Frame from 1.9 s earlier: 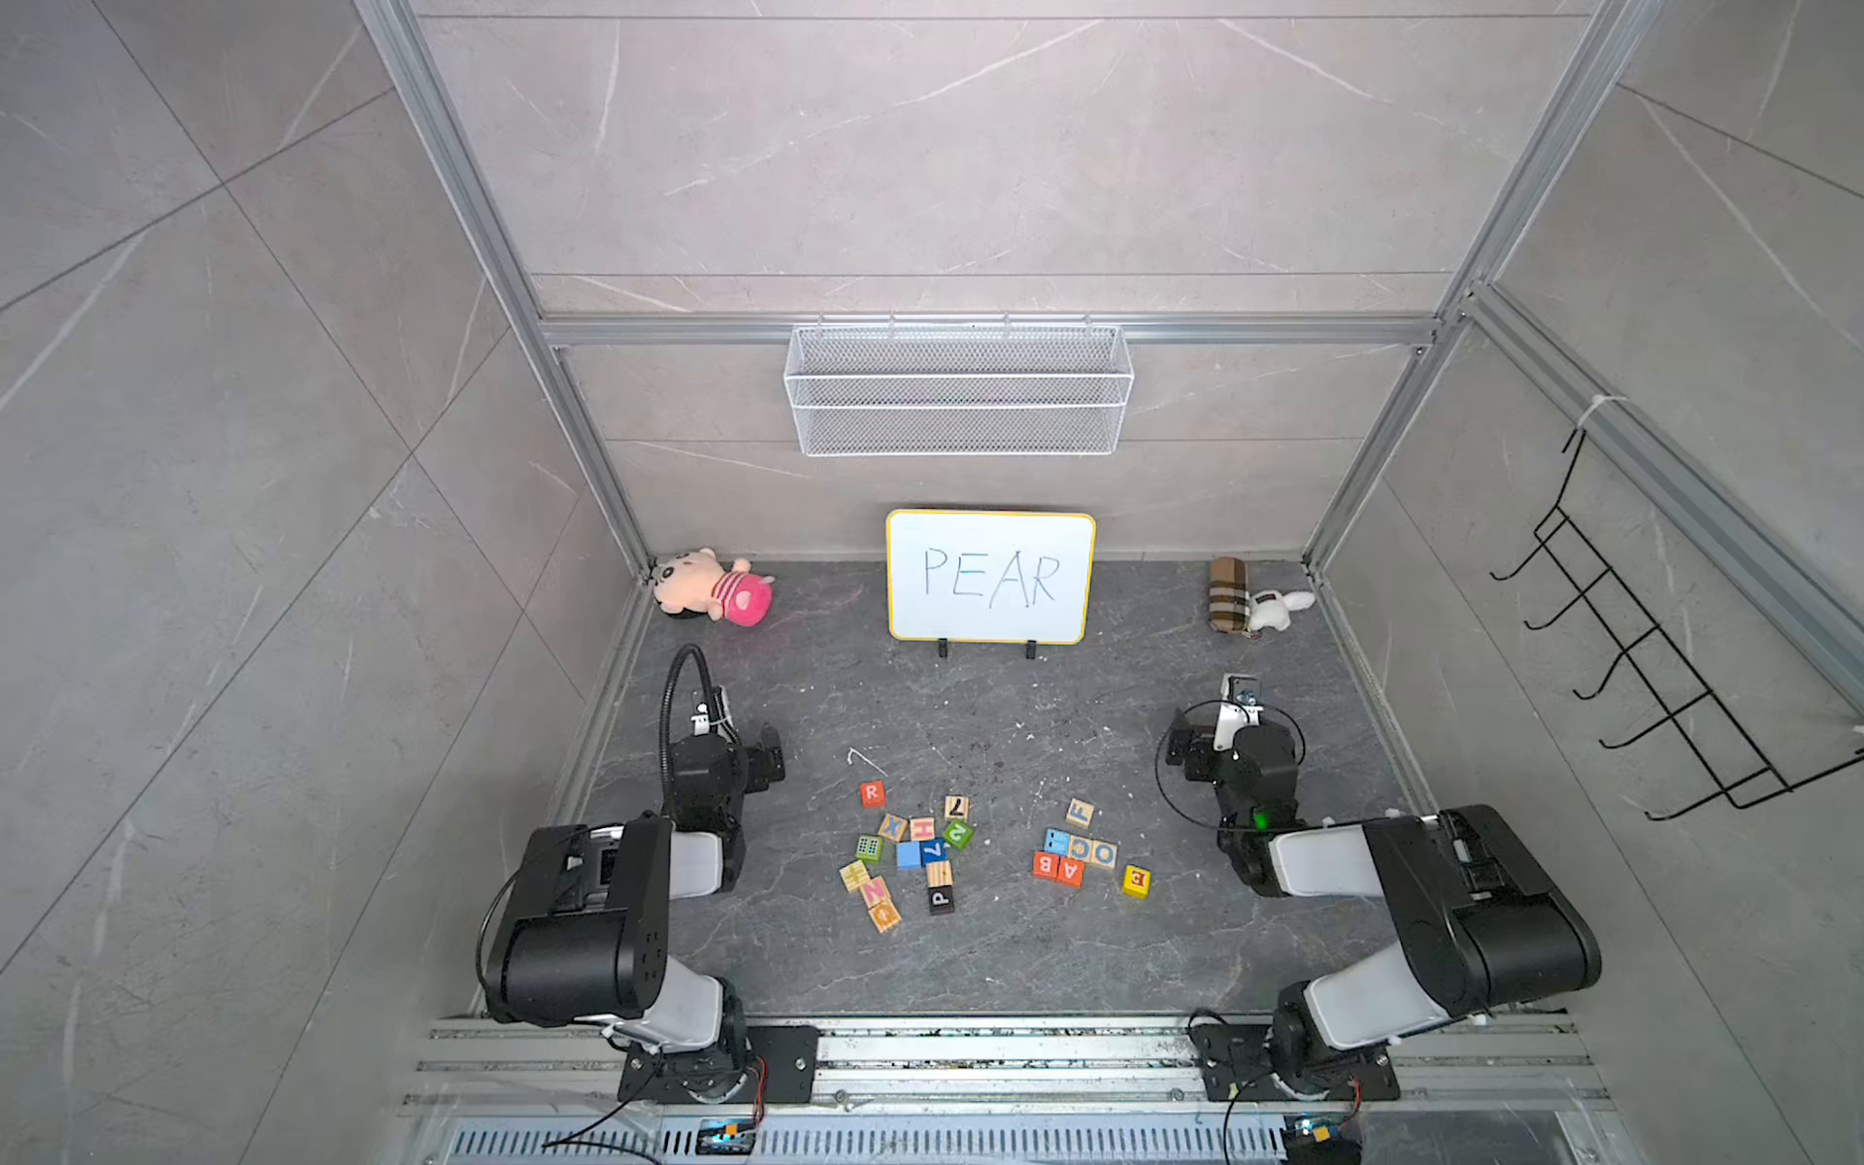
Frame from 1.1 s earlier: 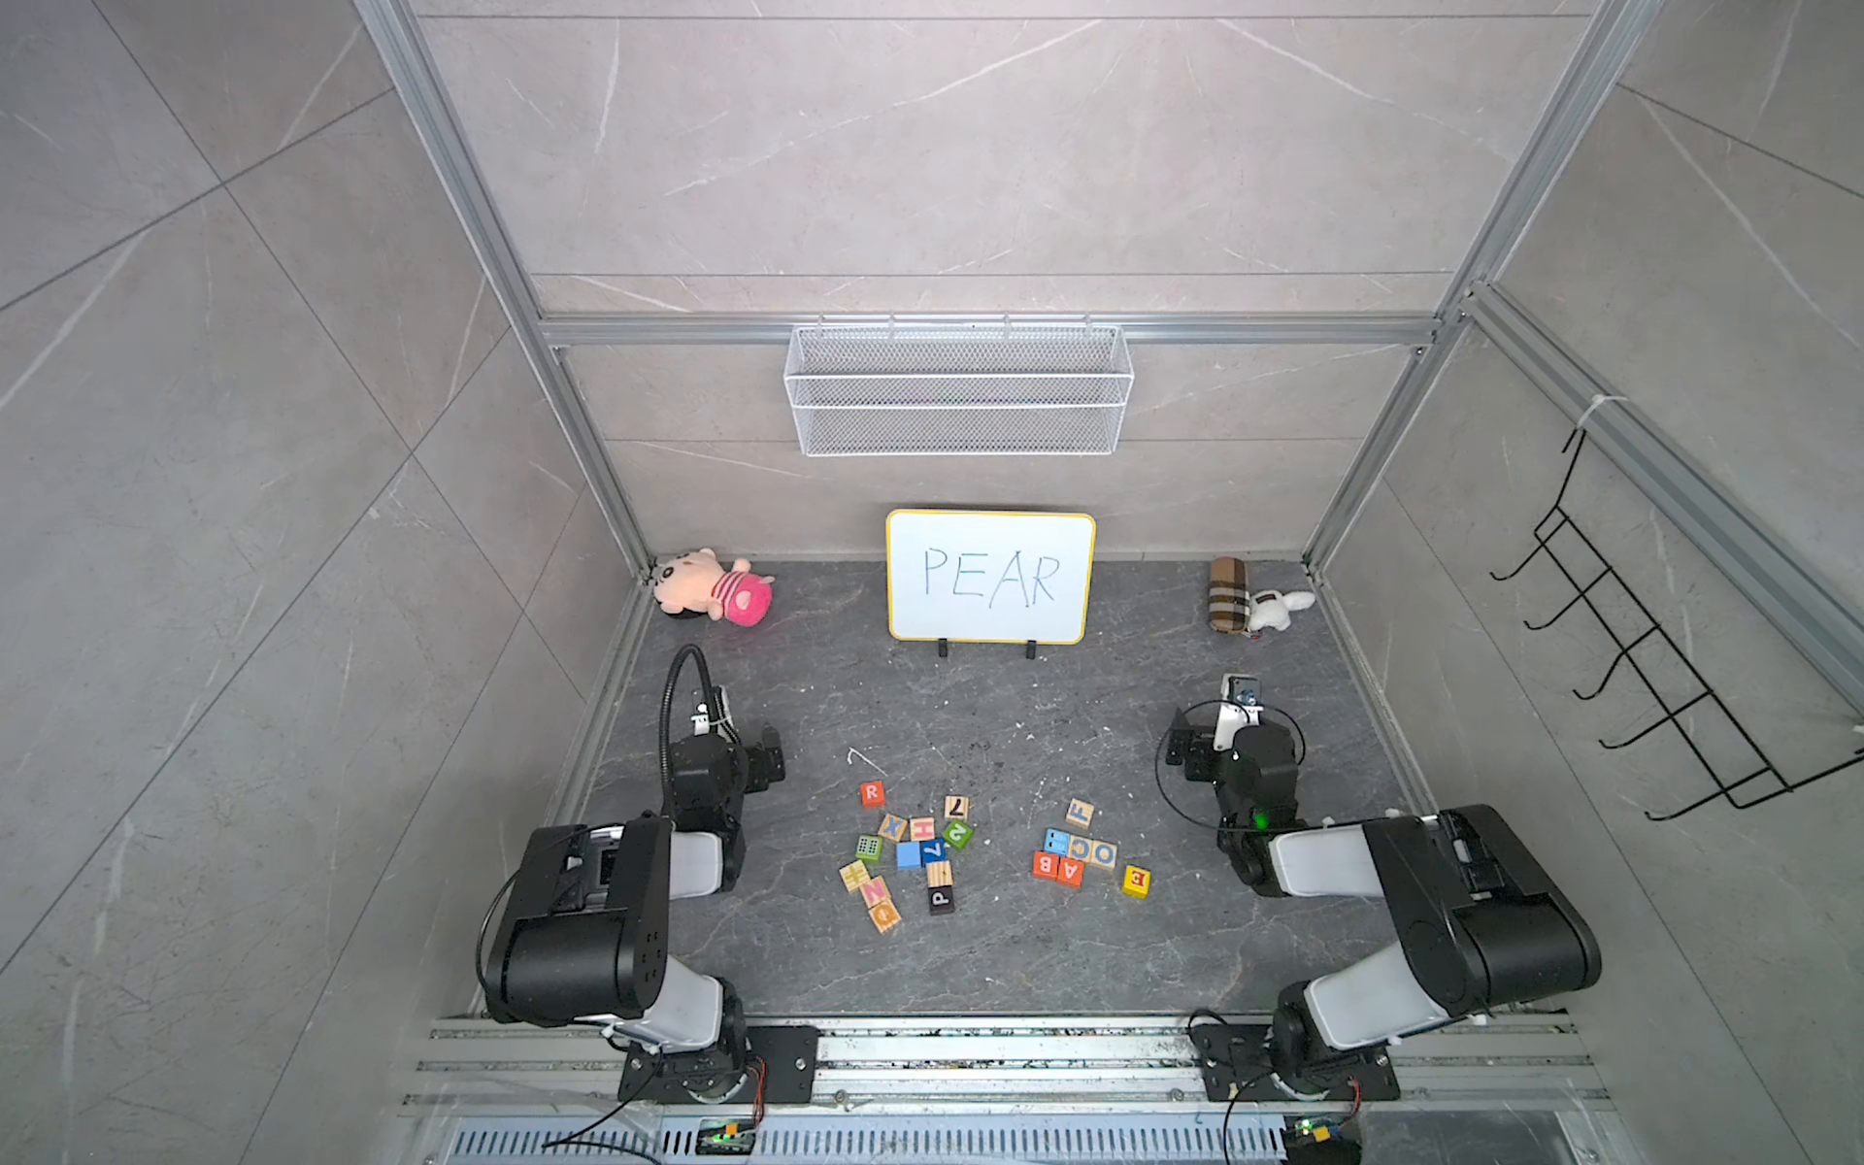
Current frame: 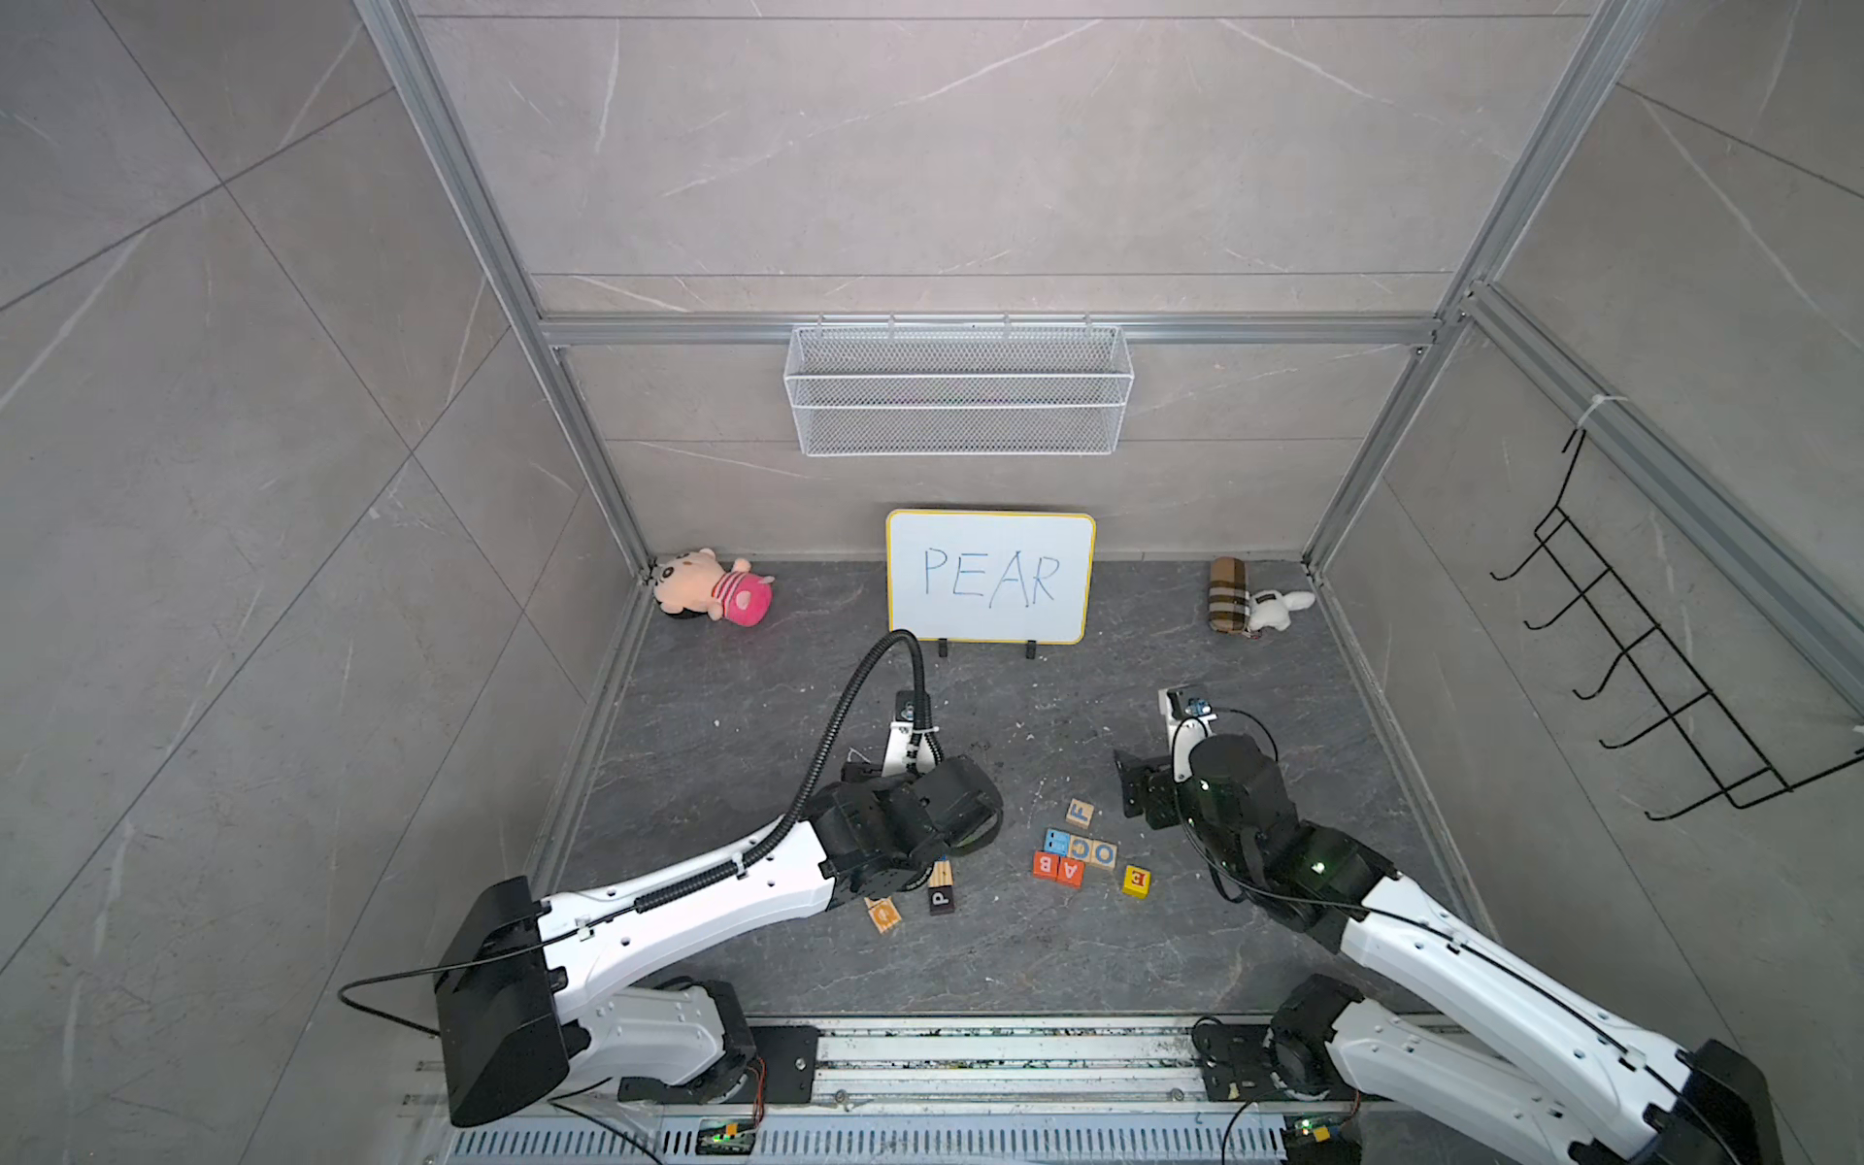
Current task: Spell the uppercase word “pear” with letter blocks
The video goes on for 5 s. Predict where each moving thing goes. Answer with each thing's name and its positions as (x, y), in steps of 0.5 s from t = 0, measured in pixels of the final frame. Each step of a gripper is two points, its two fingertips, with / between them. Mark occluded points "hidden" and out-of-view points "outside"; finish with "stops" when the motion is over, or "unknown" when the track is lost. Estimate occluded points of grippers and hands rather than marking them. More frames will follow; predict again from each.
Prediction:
robot's left gripper: (870, 768)/(951, 770) (892, 846)/(964, 845) (912, 868)/(961, 867) (919, 883)/(961, 882) (920, 893)/(958, 891) (924, 893)/(950, 892) (925, 893)/(949, 892) (920, 867)/(946, 864) (881, 734)/(904, 730) (894, 701)/(916, 702) (911, 705)/(931, 705)
robot's right gripper: (1116, 754)/(1185, 738) (1108, 768)/(1177, 751) (1079, 767)/(1146, 745) (1035, 828)/(1085, 785) (1019, 881)/(1052, 823) (1019, 881)/(1054, 824) (1018, 874)/(1056, 817) (1016, 862)/(1055, 806) (1008, 820)/(1053, 763) (1008, 779)/(1056, 735) (1015, 778)/(1064, 735)

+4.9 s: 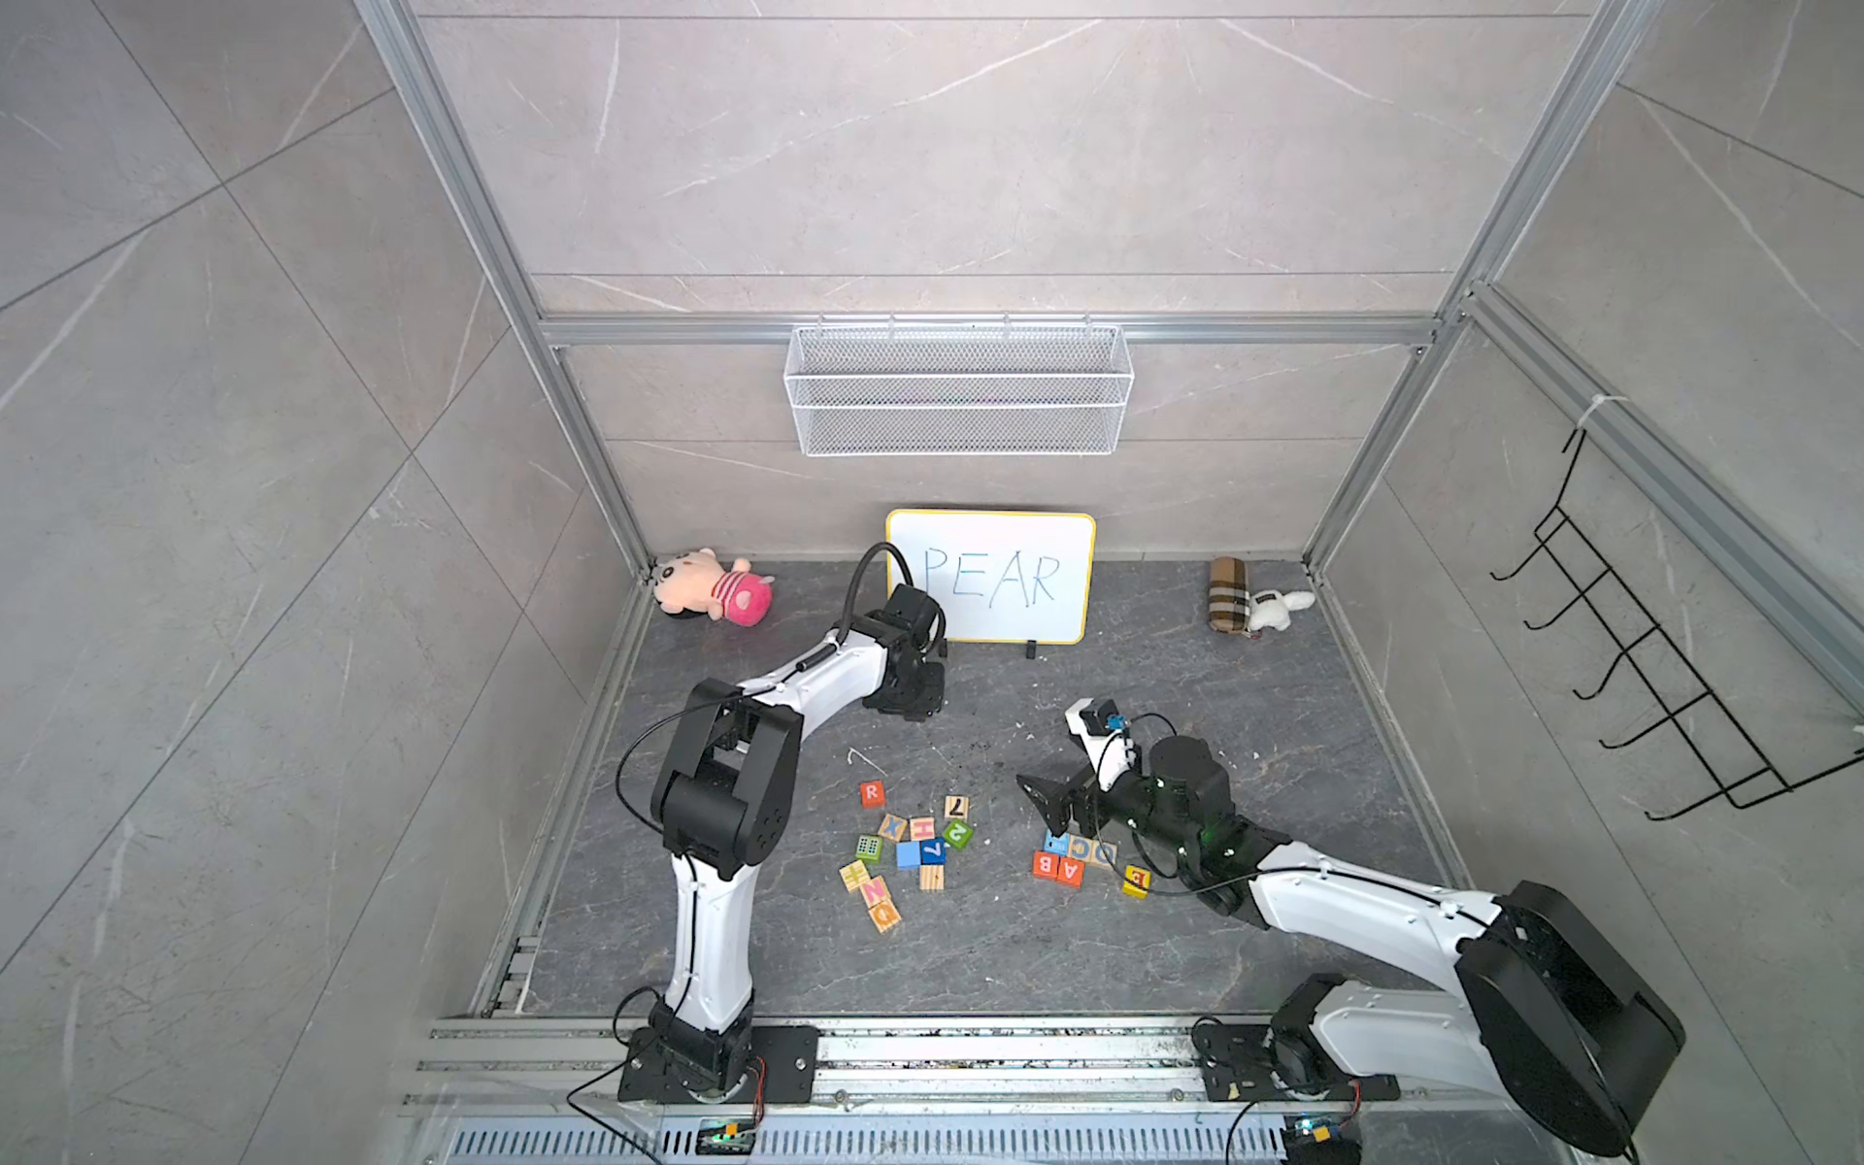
robot's left gripper: (910, 704)/(930, 705) (915, 706)/(935, 707) (903, 710)/(948, 711) (900, 712)/(939, 713) (909, 717)/(944, 718) (916, 719)/(937, 723) (928, 721)/(941, 734) (918, 728)/(926, 744) stops

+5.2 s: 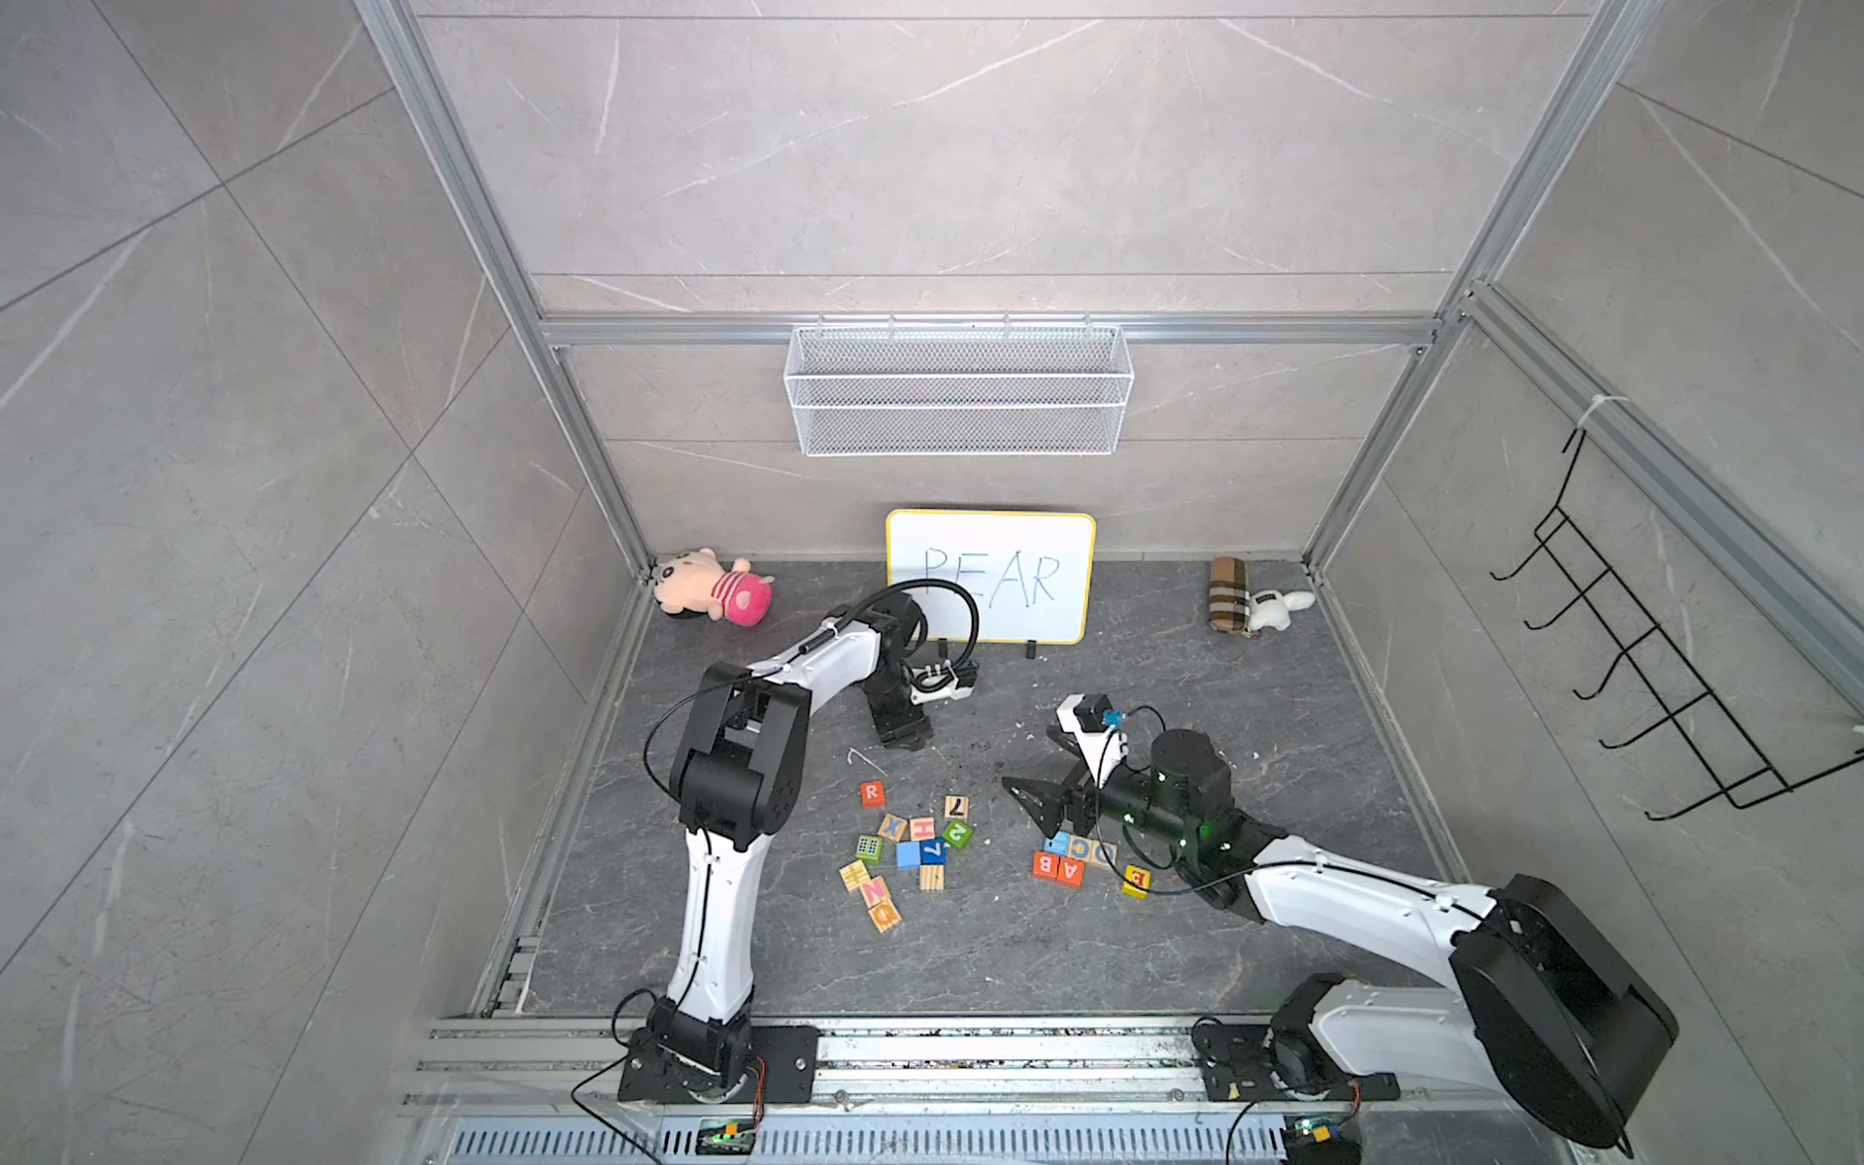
robot's left gripper: (904, 713)/(915, 748) (894, 700)/(908, 735) (893, 704)/(912, 738) (900, 703)/(904, 707) (887, 729)/(889, 730) (900, 727)/(902, 728) (901, 733)/(902, 734) (897, 732)/(899, 734) (869, 680)/(881, 688) (875, 706)/(924, 741) (957, 755)/(1006, 809)
robot's right gripper: (1003, 781)/(1045, 733) (1004, 781)/(1045, 732) (1004, 783)/(1045, 735) (1005, 783)/(1046, 733) (1005, 782)/(1046, 733) (1005, 783)/(1046, 733) (1005, 783)/(1046, 733) (1006, 781)/(1047, 732) (1015, 700)/(1077, 667) (1025, 745)/(1071, 725) (1035, 785)/(1080, 765)

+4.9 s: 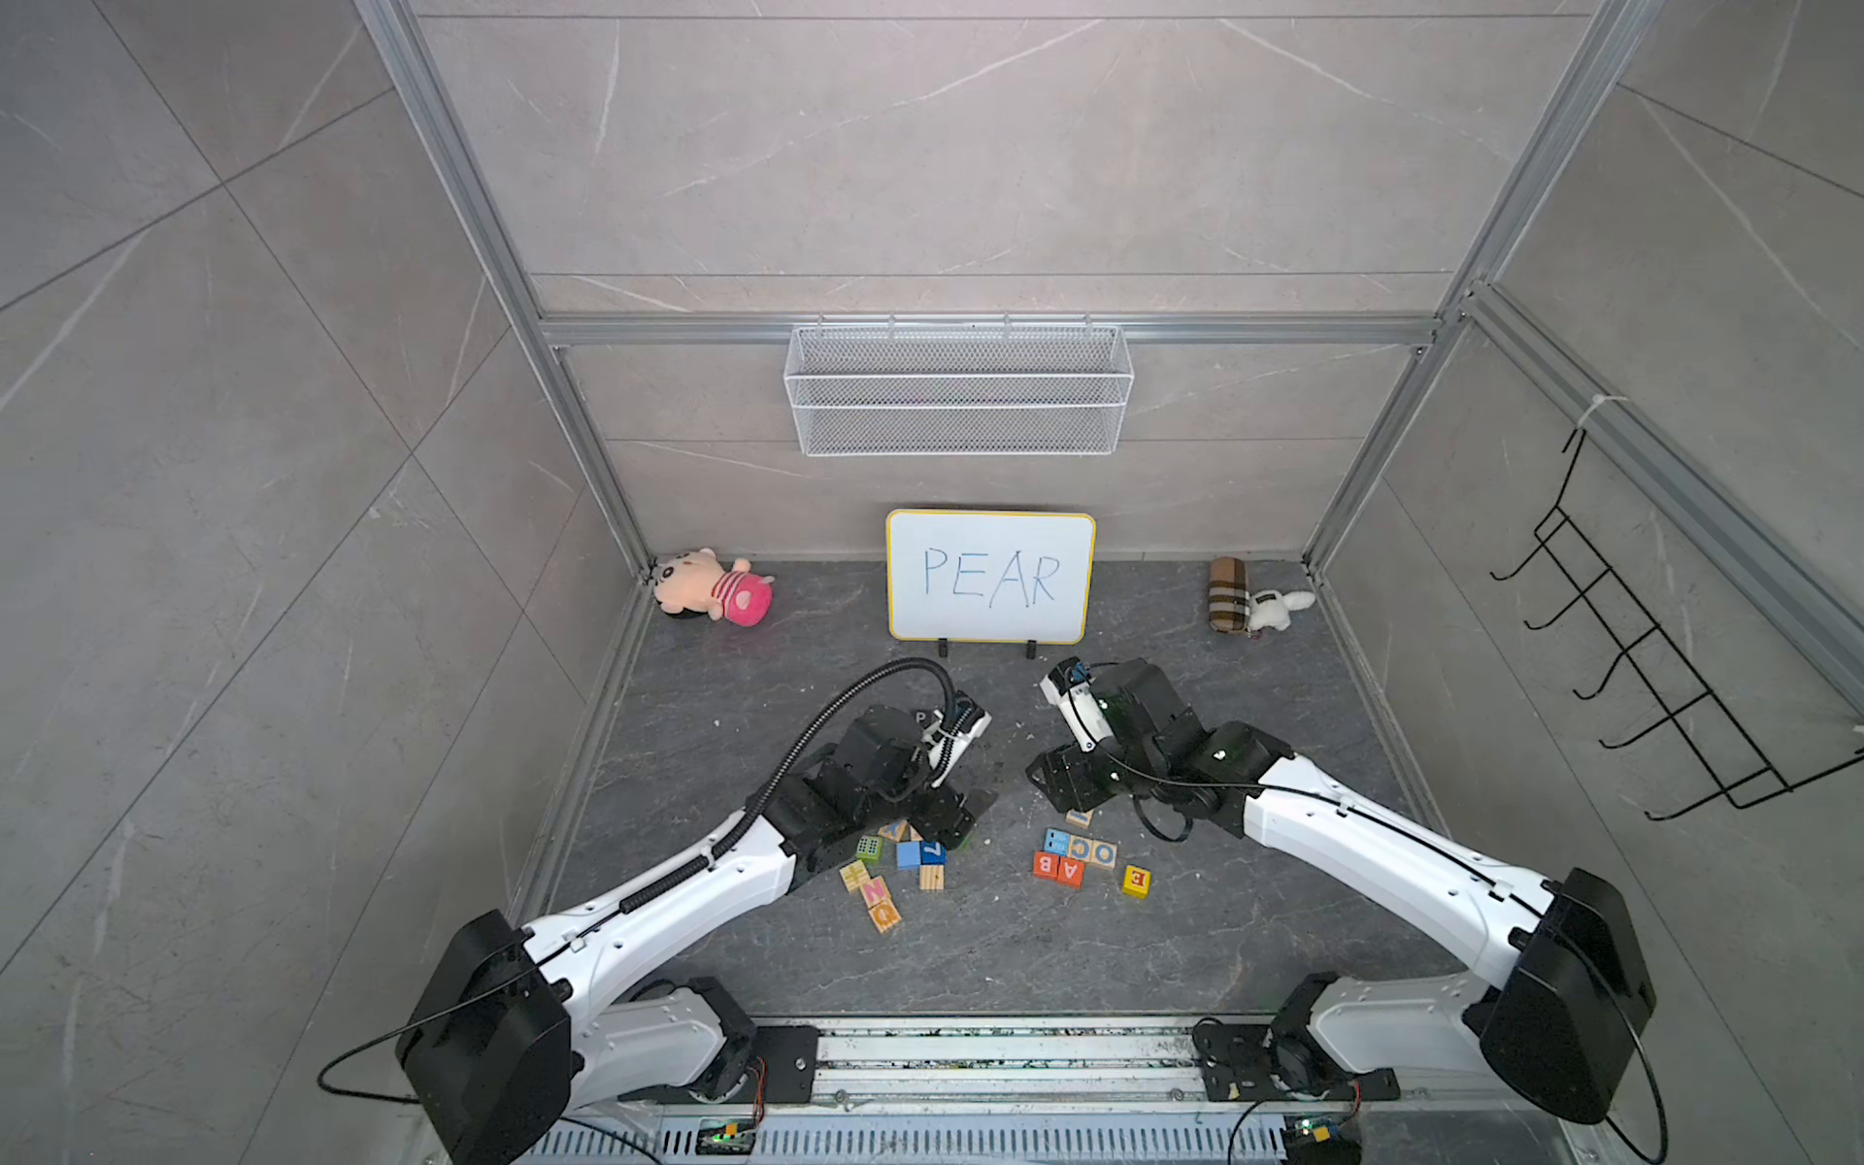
robot's left gripper: (941, 746)/(992, 797) (988, 781)/(1036, 842) (1012, 796)/(1054, 860) (1012, 794)/(1054, 859) (1012, 794)/(1054, 859) (1007, 792)/(1050, 856) (1008, 785)/(1053, 848) (996, 770)/(1044, 828) (1014, 787)/(1054, 850) (1008, 773)/(1044, 837) (901, 693)/(956, 734)
robot's right gripper: (1029, 775)/(1072, 753) (1098, 842)/(1158, 839) (1115, 874)/(1177, 881) (1109, 885)/(1168, 894) (1115, 878)/(1165, 887) (1132, 874)/(1157, 877) (1127, 871)/(1163, 875) (1133, 875)/(1156, 878) (1134, 866)/(1156, 869) (1098, 781)/(1120, 782) (982, 698)/(1001, 694)

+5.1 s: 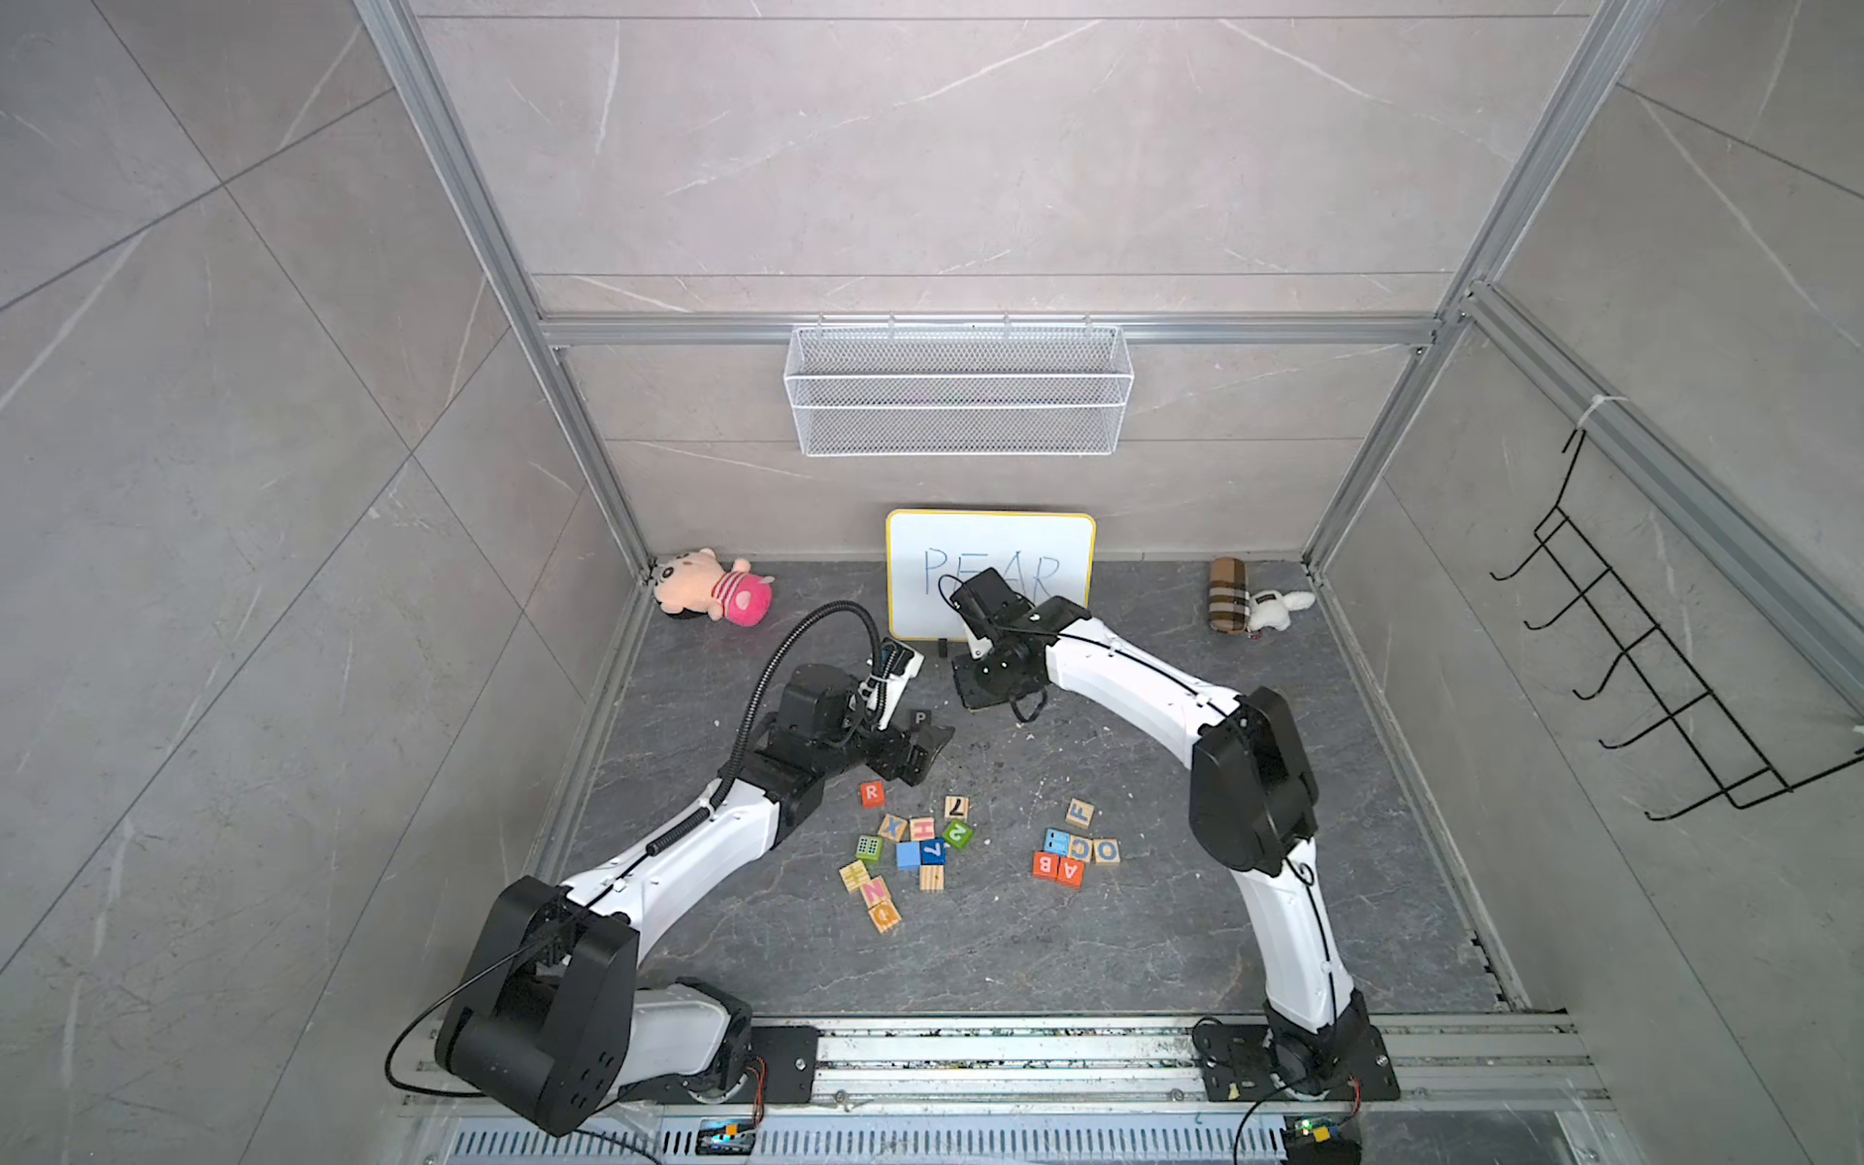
robot's right gripper: (968, 693)/(987, 689) (949, 695)/(967, 689) (950, 707)/(970, 700) (939, 725)/(985, 707) (951, 722)/(998, 703) (979, 712)/(1026, 694) (996, 704)/(1042, 689) (975, 681)/(1020, 670) (952, 680)/(1003, 685) (960, 688)/(1004, 700) (964, 690)/(1003, 703)

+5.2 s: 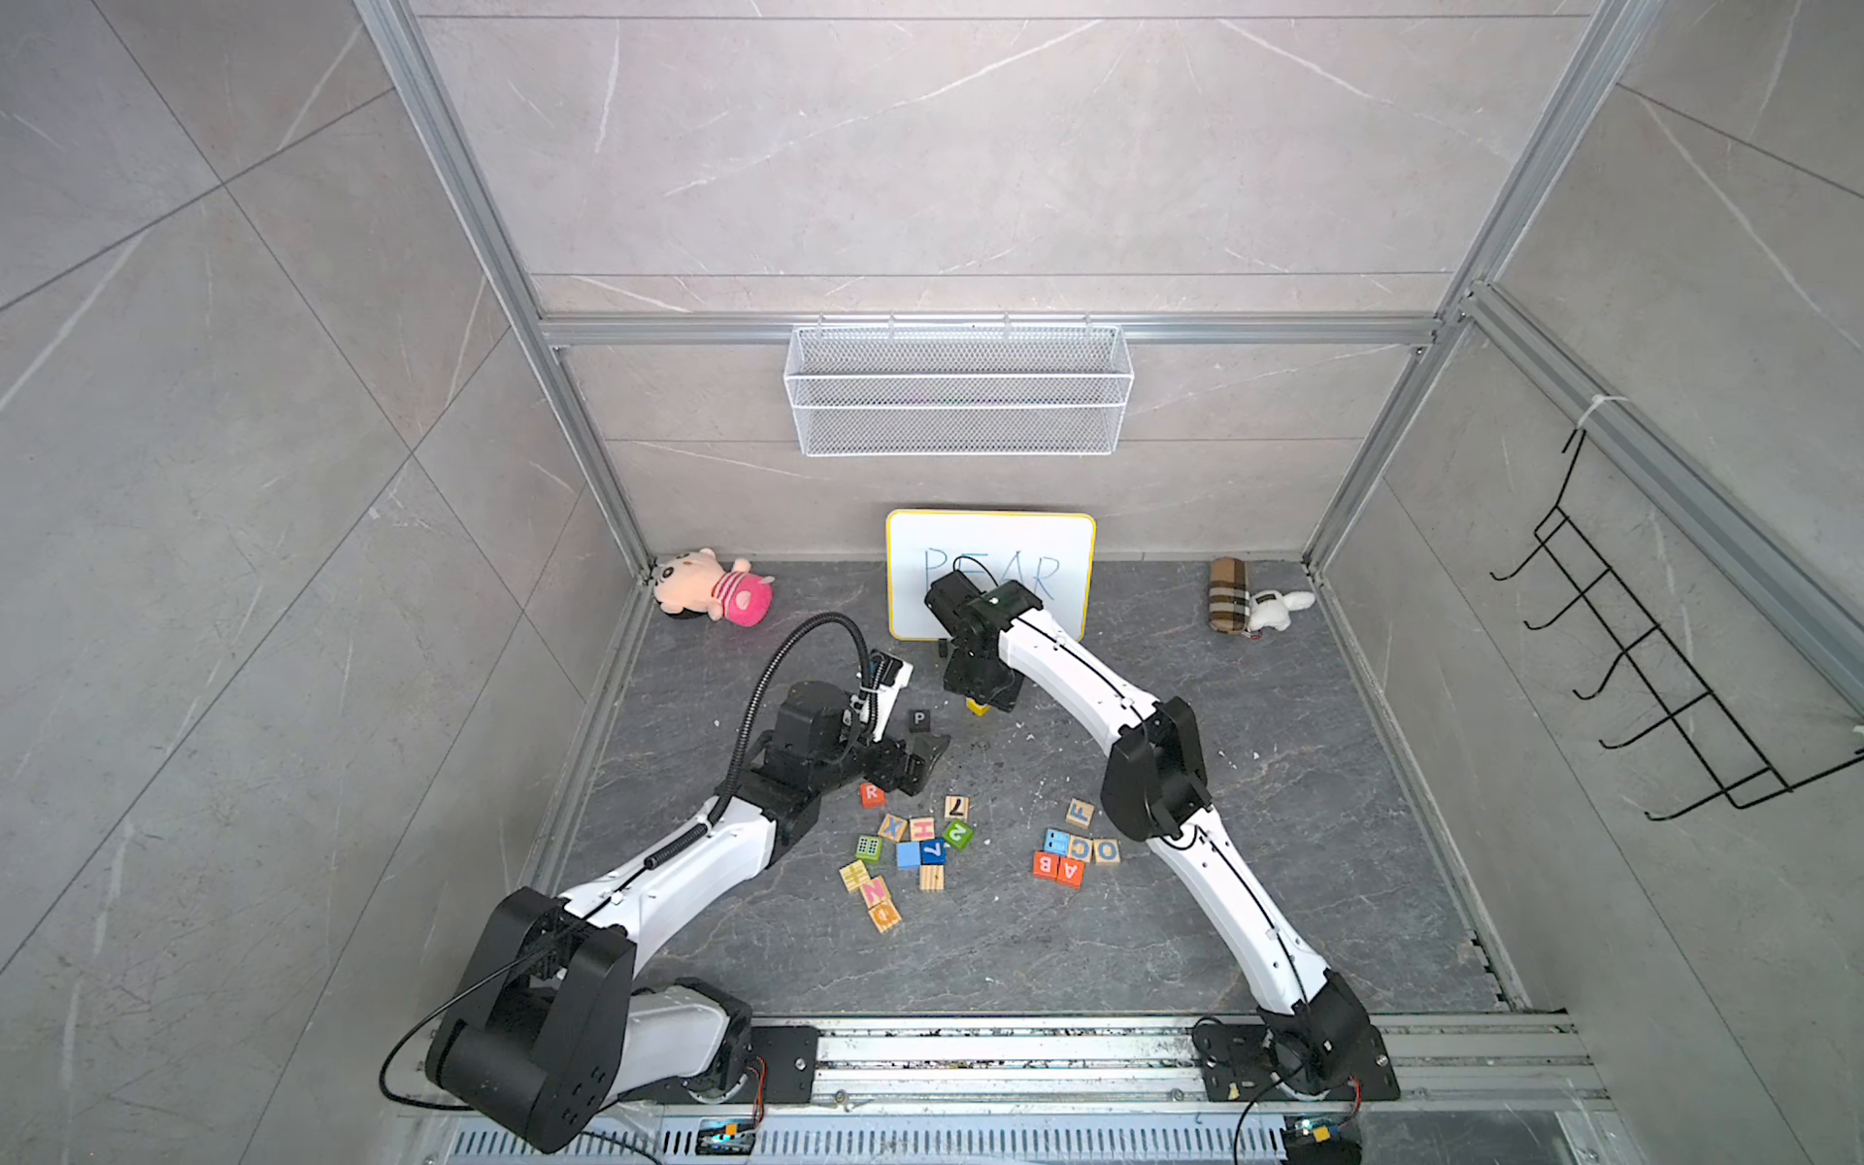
robot's left gripper: (889, 708)/(947, 741) (893, 709)/(950, 743) (893, 710)/(951, 744) (893, 710)/(950, 743) (891, 707)/(948, 741) (889, 712)/(946, 747) (889, 713)/(946, 748) (889, 714)/(946, 748) (889, 715)/(946, 749) (879, 702)/(940, 734) (827, 714)/(897, 720)

